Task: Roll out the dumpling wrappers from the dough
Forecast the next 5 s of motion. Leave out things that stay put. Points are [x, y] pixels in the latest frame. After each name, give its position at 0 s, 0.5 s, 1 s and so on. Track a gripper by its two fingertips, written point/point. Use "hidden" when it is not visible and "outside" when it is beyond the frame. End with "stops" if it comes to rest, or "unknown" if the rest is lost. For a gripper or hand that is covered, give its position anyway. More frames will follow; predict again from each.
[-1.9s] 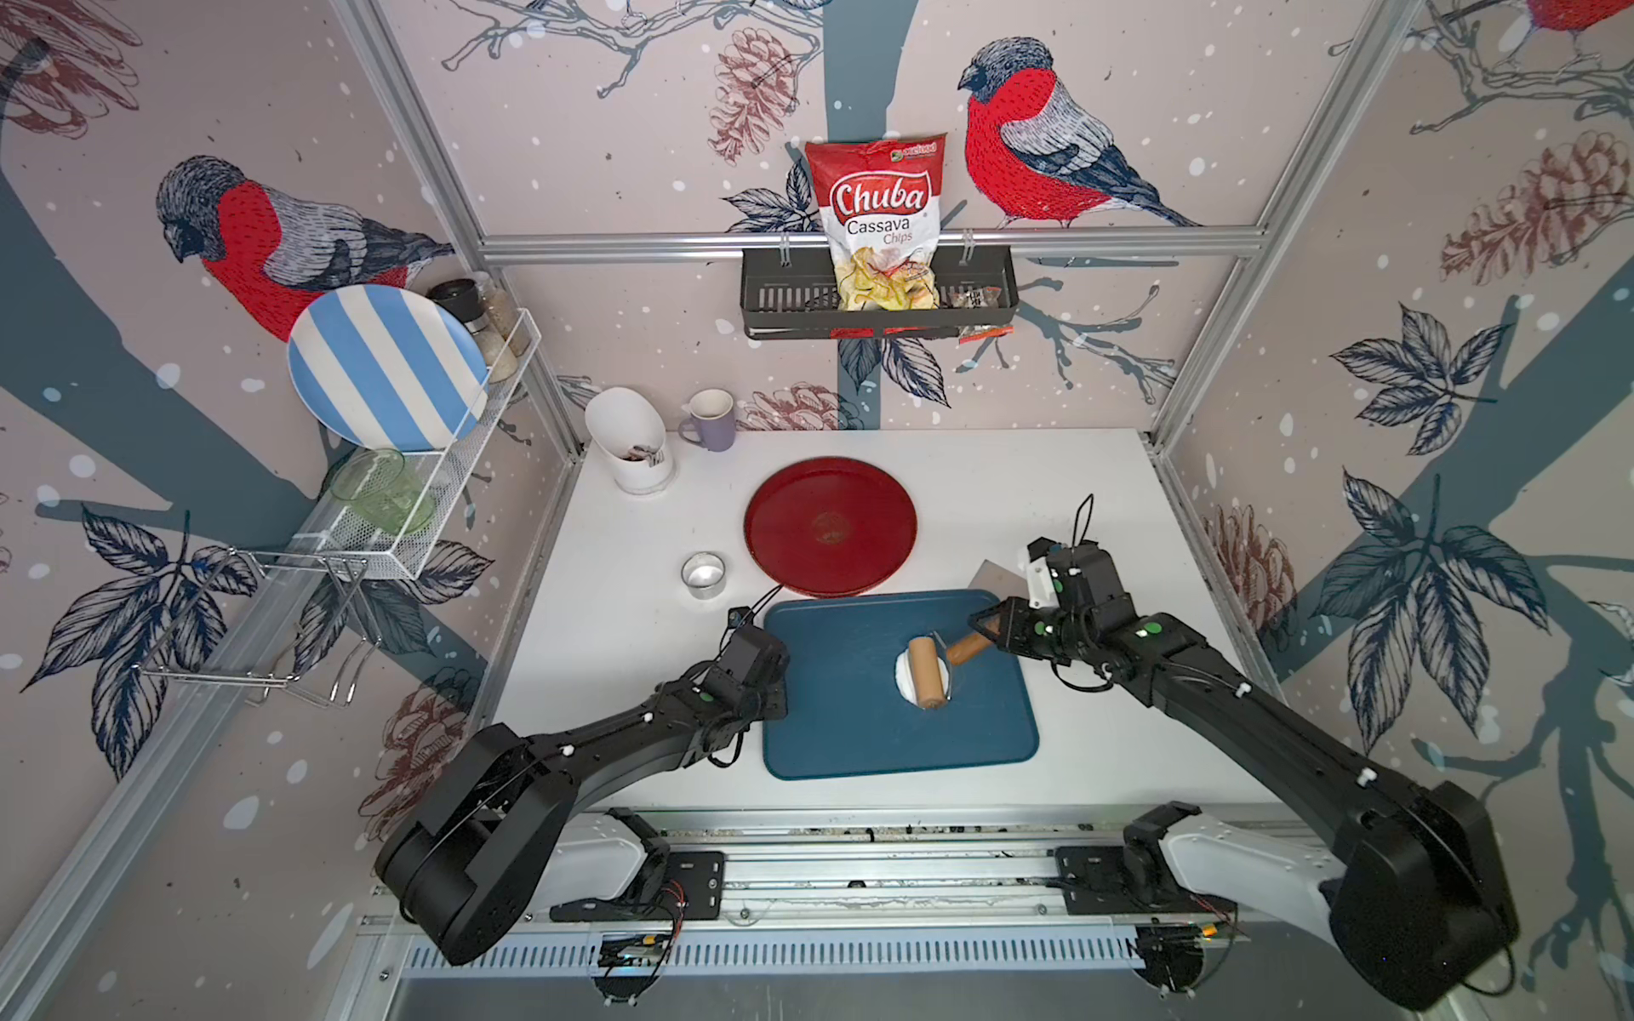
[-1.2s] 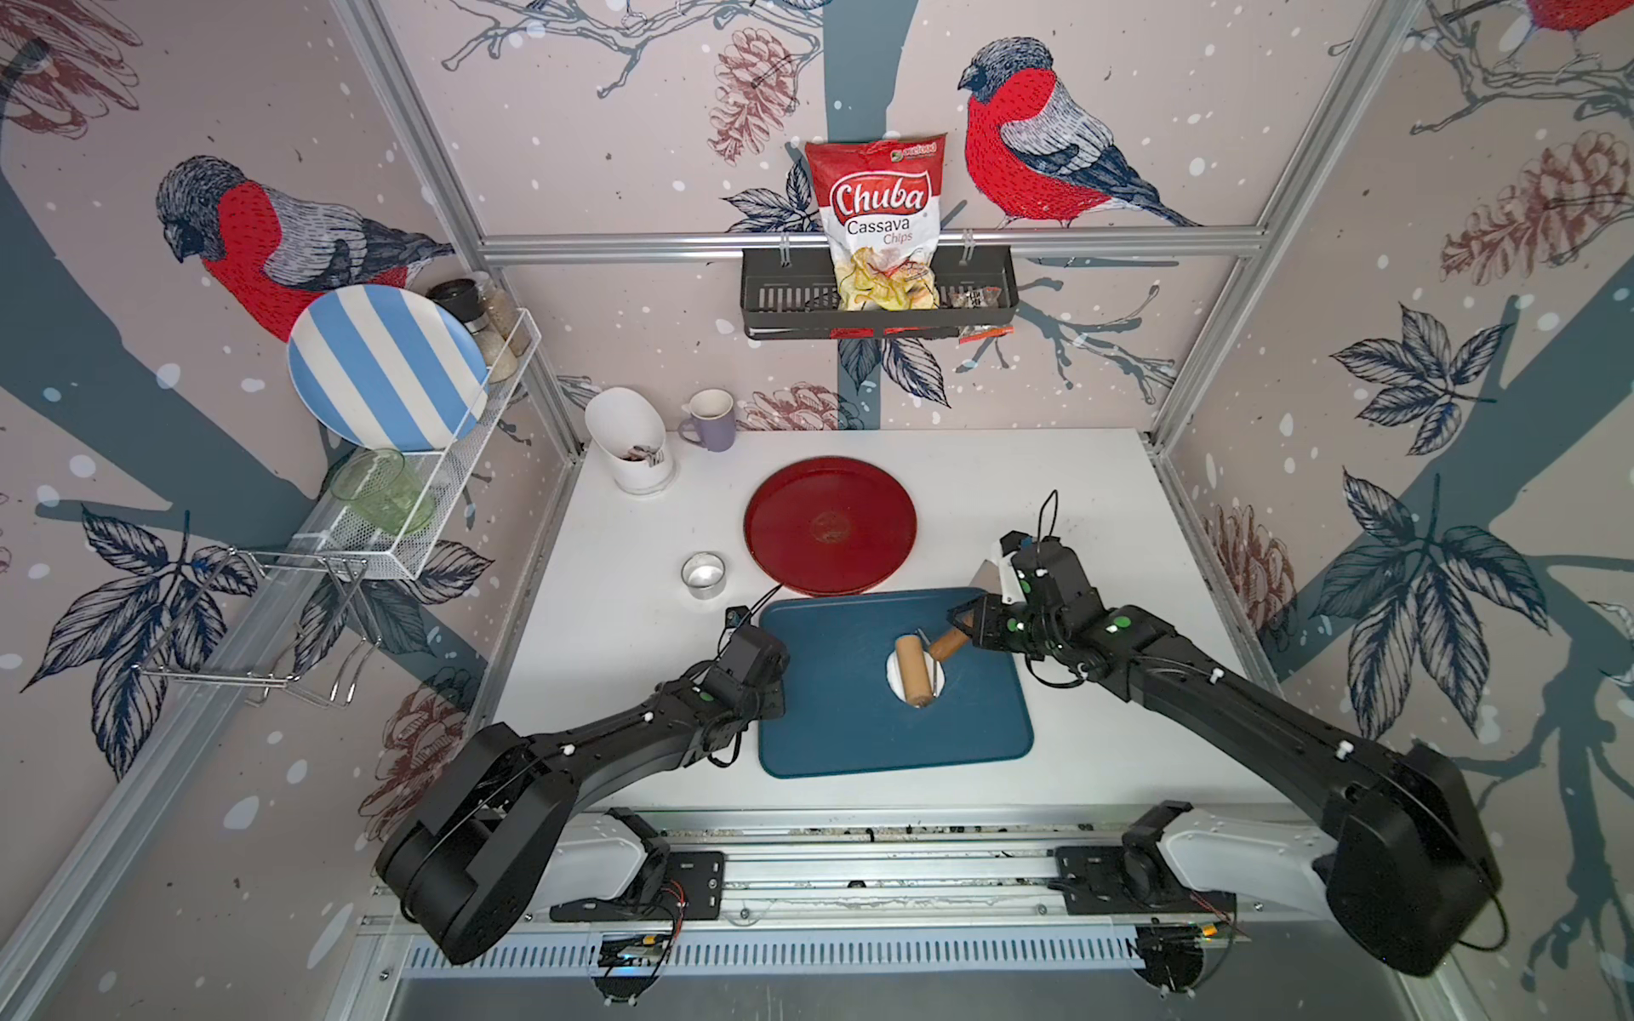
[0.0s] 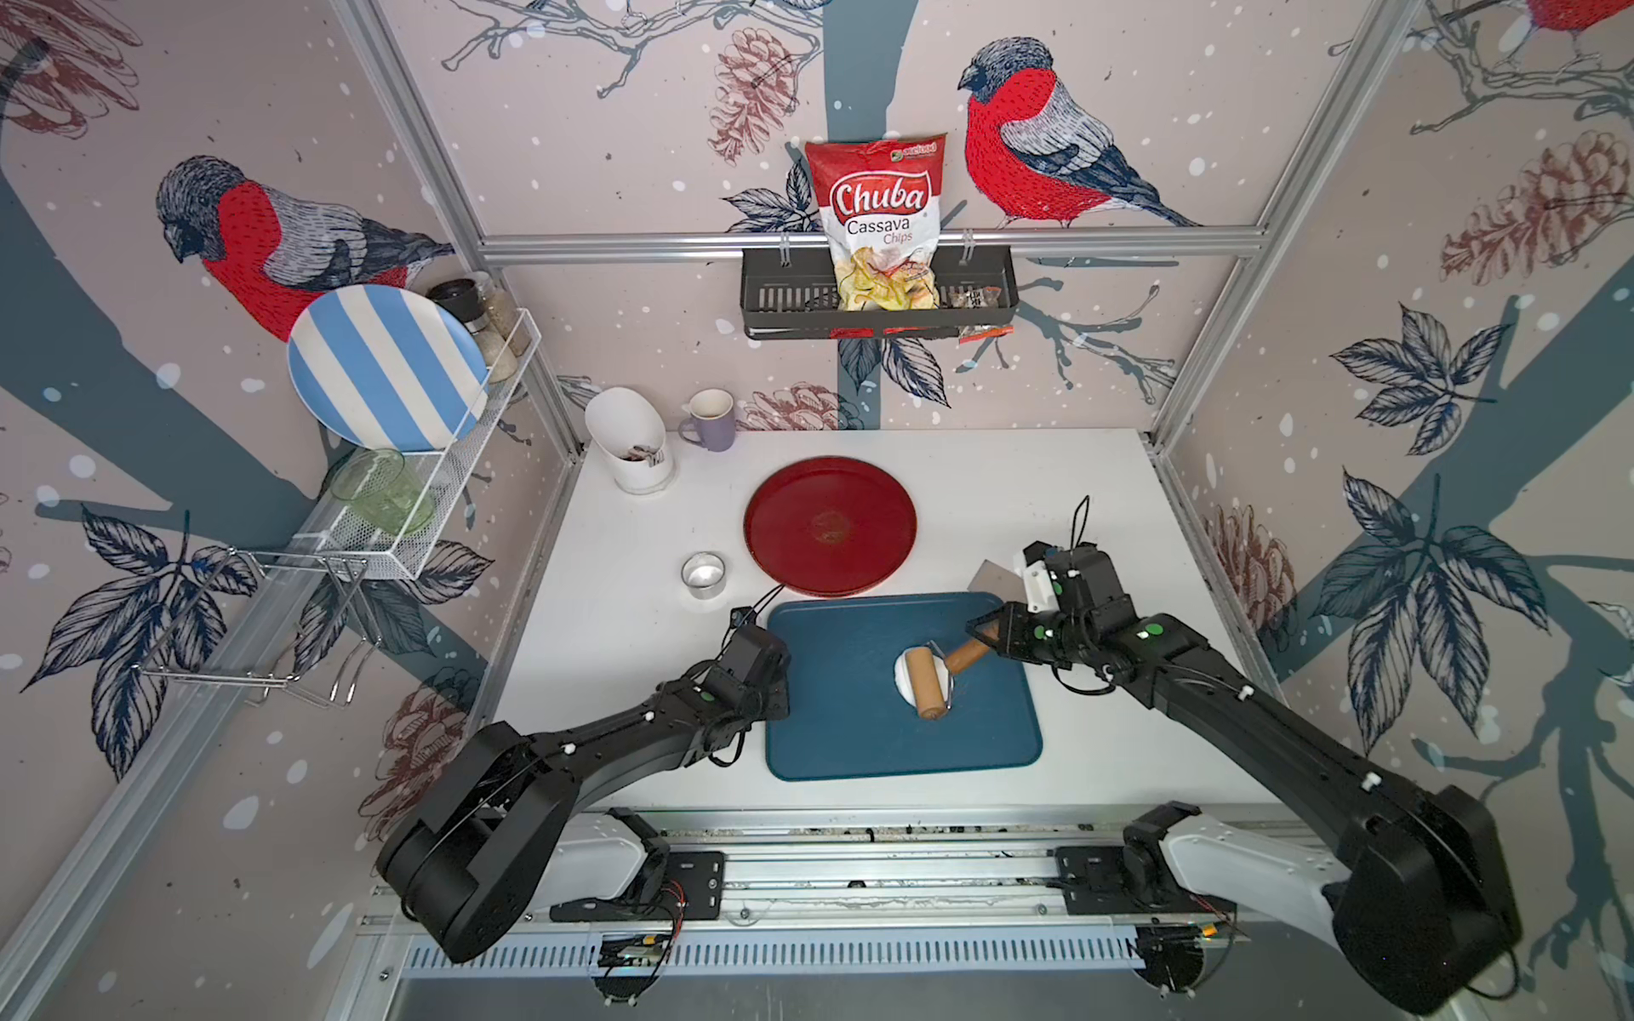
wooden dough roller: [942, 669] [934, 669] [930, 667] [952, 631] [952, 645] [941, 662] [928, 664] [924, 665] [919, 666] [932, 653] [929, 656]
robot's right gripper: [980, 631]/[987, 633] [964, 632]/[972, 633] [955, 633]/[963, 633] [995, 598]/[1002, 600] [981, 612]/[989, 614] [981, 622]/[989, 624] [958, 625]/[966, 626] [942, 629]/[951, 630] [946, 623]/[955, 624] [975, 599]/[983, 601] [972, 621]/[980, 623]

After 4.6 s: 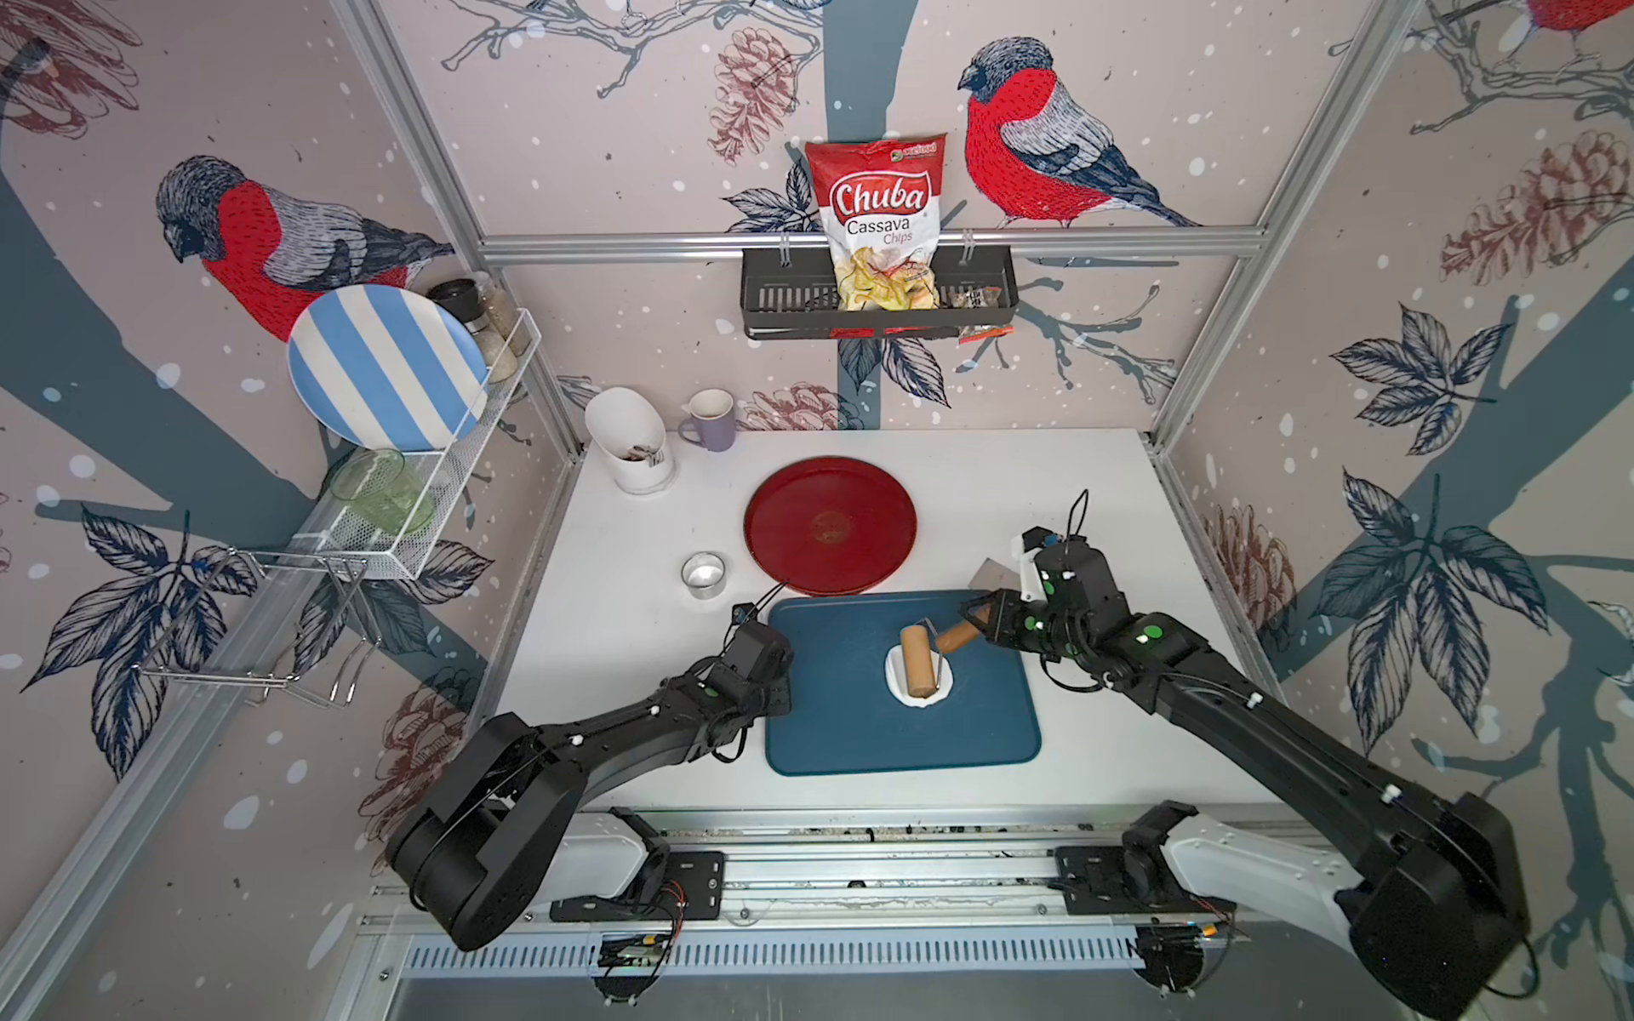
robot's right gripper: [973, 610]/[980, 612] [971, 621]/[978, 623] [950, 621]/[958, 623] [944, 623]/[953, 624] [966, 616]/[975, 618] [976, 600]/[984, 602] [980, 616]/[988, 618] [965, 621]/[973, 622] [959, 619]/[967, 621] [947, 623]/[956, 624] [939, 622]/[947, 623]

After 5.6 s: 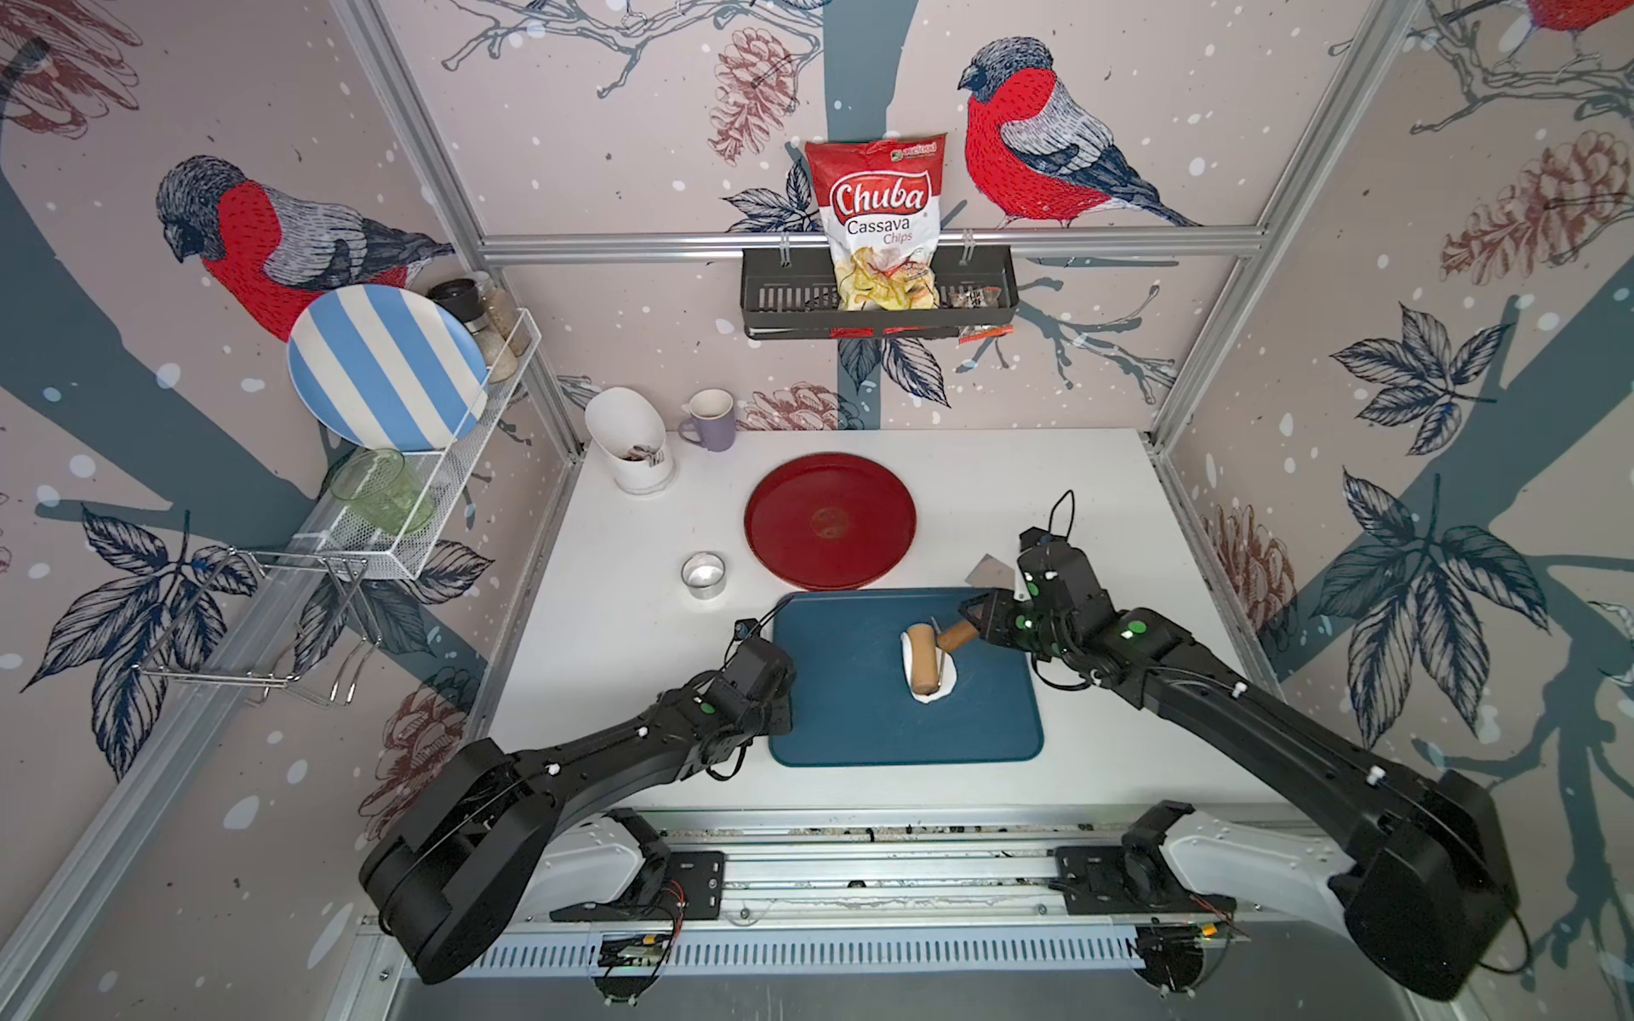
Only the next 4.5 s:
wooden dough roller: [937, 648] [936, 655] [934, 661] [932, 661] [916, 663] [914, 663] [917, 662] [913, 660] [896, 659] [894, 659]
robot's right gripper: [972, 610]/[980, 612] [971, 602]/[979, 604] [967, 618]/[974, 620] [957, 620]/[965, 621] [944, 624]/[953, 625] [965, 623]/[973, 624] [954, 620]/[962, 621] [930, 621]/[939, 622] [922, 620]/[931, 620] [916, 619]/[925, 618]

